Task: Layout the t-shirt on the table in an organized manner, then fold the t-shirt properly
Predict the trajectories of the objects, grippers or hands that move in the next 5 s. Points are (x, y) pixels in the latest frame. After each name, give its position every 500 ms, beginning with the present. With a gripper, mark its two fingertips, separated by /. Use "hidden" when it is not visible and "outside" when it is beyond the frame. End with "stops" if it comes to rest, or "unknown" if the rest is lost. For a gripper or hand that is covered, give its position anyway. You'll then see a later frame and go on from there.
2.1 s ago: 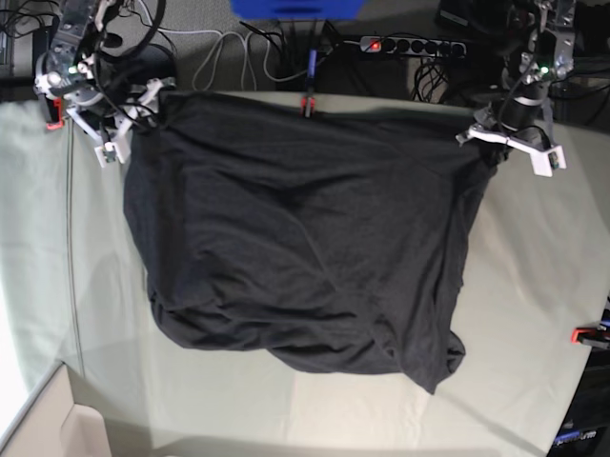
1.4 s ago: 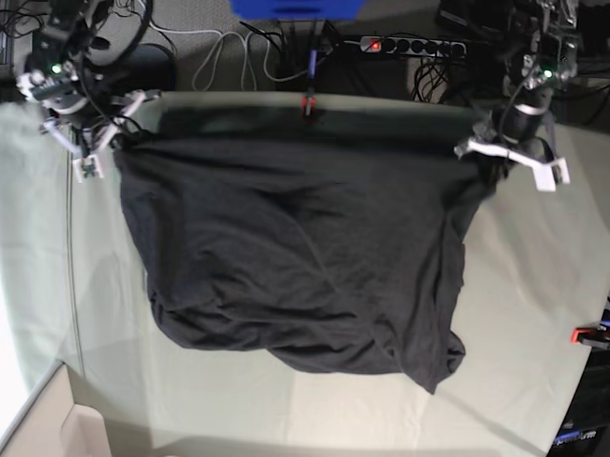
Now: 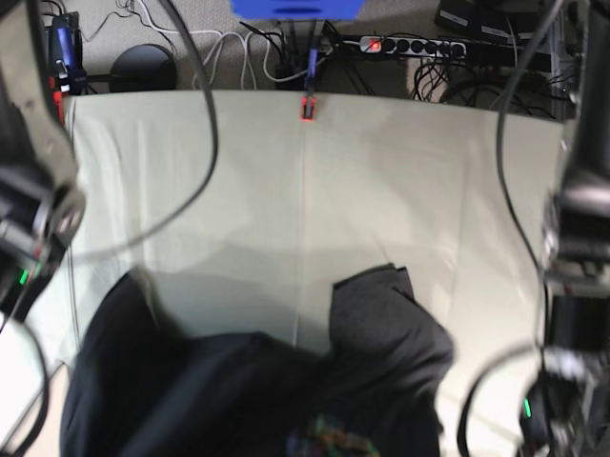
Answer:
dark grey t-shirt: (262, 395) (264, 361) (266, 326) (265, 295) (254, 276) (246, 261) stops
robot's left gripper: outside outside (488, 354)/(486, 355) (474, 202)/(472, 203) (452, 168)/(450, 169) (427, 144)/(412, 152) (497, 205)/(484, 215) (591, 191)/(585, 207) (595, 162)/(589, 177) (594, 158)/(588, 174) (594, 165)/(588, 180)
robot's right gripper: outside outside (86, 334)/(83, 335) (64, 218)/(61, 219) (36, 182)/(33, 182) (38, 164)/(16, 165) (81, 171)/(50, 173) (297, 171)/(266, 191) (399, 143)/(380, 169) (386, 173)/(367, 197) (386, 170)/(367, 195)

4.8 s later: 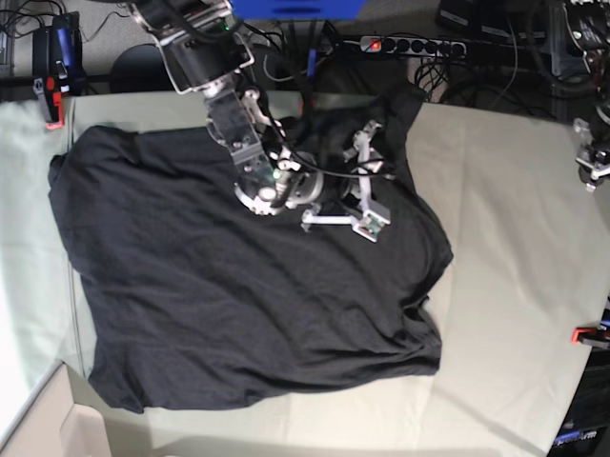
dark grey t-shirt: (248, 261) (248, 261) (248, 261) (248, 261) (232, 268) (202, 282) (199, 280) (208, 280) (227, 279) (245, 278) (272, 268)
robot's left gripper: (594, 166)/(589, 181) (594, 172)/(589, 188) (594, 172)/(589, 188) (594, 171)/(589, 187) (579, 188)/(573, 203) (512, 248)/(502, 262) (413, 290)/(388, 313) (397, 302)/(359, 323) (373, 320)/(371, 321) (489, 366)/(488, 368) (583, 282)/(582, 284)
robot's right gripper: (386, 171)/(367, 195) (403, 152)/(388, 179) (396, 154)/(392, 162) (390, 159)/(389, 161) (292, 200)/(291, 202) (141, 183)/(139, 185) (110, 167)/(108, 168) (110, 162)/(108, 163) (107, 166)/(105, 167) (78, 292)/(76, 293) (130, 265)/(129, 266)

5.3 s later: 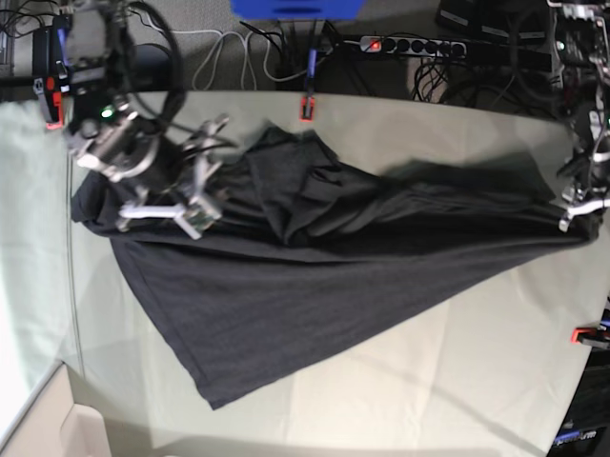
dark grey t-shirt: (291, 257) (294, 255) (294, 254) (297, 250) (263, 251) (229, 247) (202, 245) (204, 245) (208, 245) (239, 242) (279, 234)
robot's left gripper: (588, 234)/(587, 235) (586, 206)/(585, 207) (585, 203)/(584, 204) (560, 211)/(559, 212) (387, 231)/(385, 231) (278, 221)/(250, 212) (378, 290)/(348, 299) (354, 295)/(324, 305) (331, 293)/(330, 293) (387, 295)/(386, 295) (529, 241)/(528, 241)
robot's right gripper: (220, 195)/(202, 210) (249, 151)/(223, 173) (272, 145)/(247, 165) (192, 184)/(189, 186) (4, 211)/(1, 211) outside outside outside (5, 194)/(3, 194) (25, 222)/(22, 222) (63, 261)/(61, 261)

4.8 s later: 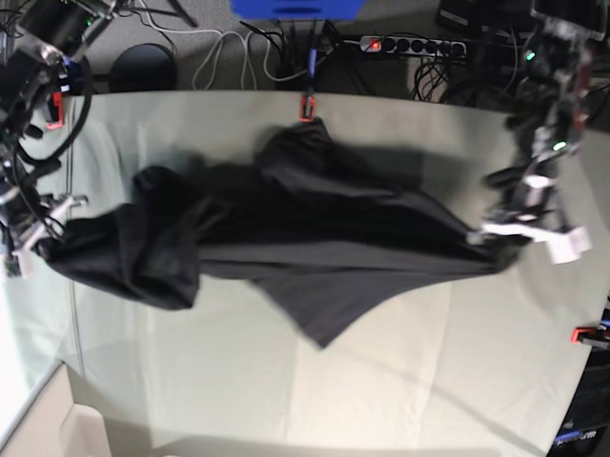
dark grey t-shirt: (280, 238) (276, 229) (272, 220) (269, 212) (271, 211) (273, 210) (273, 210) (272, 215) (348, 257) (343, 246) (342, 245)
robot's left gripper: (499, 267)/(498, 267) (482, 198)/(481, 198) (405, 175)/(404, 175) (417, 174)/(386, 178) (454, 288)/(421, 303) (415, 292)/(380, 302) (388, 295)/(364, 298) (453, 333)/(452, 334) (581, 353)/(580, 355) (593, 280)/(592, 281) (588, 256)/(588, 257)
robot's right gripper: (47, 247)/(45, 247) (34, 260)/(32, 261) (15, 220)/(4, 219) (26, 205)/outside (33, 194)/(4, 192) (35, 192)/(6, 190) (35, 193)/(7, 192) (35, 191)/(7, 190) (81, 186)/(51, 188) (199, 189)/(168, 202) (279, 169)/(252, 188)

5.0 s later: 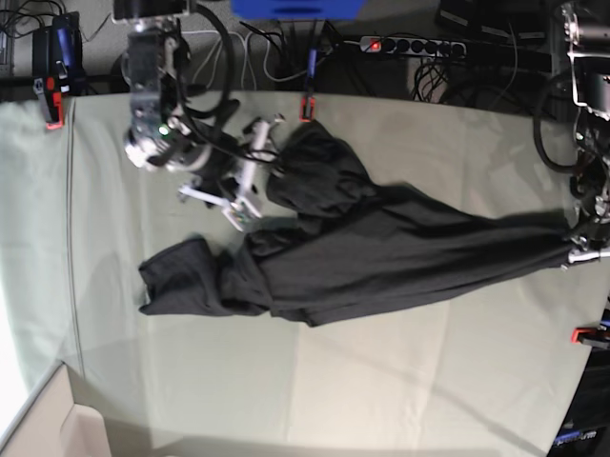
dark grey t-shirt: (342, 245) (348, 247) (360, 259) (280, 267) (273, 262) (271, 261) stops
robot's left gripper: (588, 256)/(588, 257) (589, 252)/(588, 253) outside outside (508, 345)/(505, 347) (412, 276)/(387, 286) (397, 216)/(374, 226) (401, 236)/(378, 247) (394, 234)/(394, 234) (504, 287)/(504, 287) (367, 259)/(331, 271)
robot's right gripper: (279, 169)/(252, 188) (290, 180)/(277, 189) (159, 237)/(156, 238) (59, 245)/(57, 245) (34, 307)/(32, 307) (39, 298)/(36, 298) (47, 289)/(44, 289) (47, 286)/(45, 286) (48, 282)/(45, 282) (46, 281)/(44, 282) (52, 275)/(49, 275)

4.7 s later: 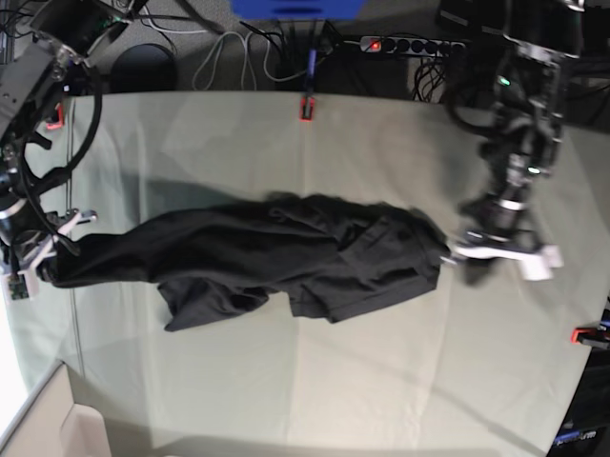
dark grey t-shirt: (269, 259) (268, 258) (268, 258) (277, 262) (286, 266) (295, 249) (293, 252) (280, 314) (258, 394) (235, 438) (277, 365)
robot's left gripper: (478, 280)/(472, 284) (353, 262)/(312, 270) (361, 245)/(322, 252) (370, 259)/(368, 259) (485, 321)/(484, 322) (569, 251)/(569, 252) (539, 235)/(538, 236) (491, 420)/(490, 422) outside outside (525, 370)/(524, 371)
robot's right gripper: (51, 273)/(49, 273) (53, 267)/(51, 267) (53, 264)/(51, 264) (53, 257)/(51, 258) (52, 253)/(50, 253) (58, 192)/(56, 193) (61, 190)/(59, 190) (19, 370)/(17, 370) outside outside (82, 322)/(80, 322)

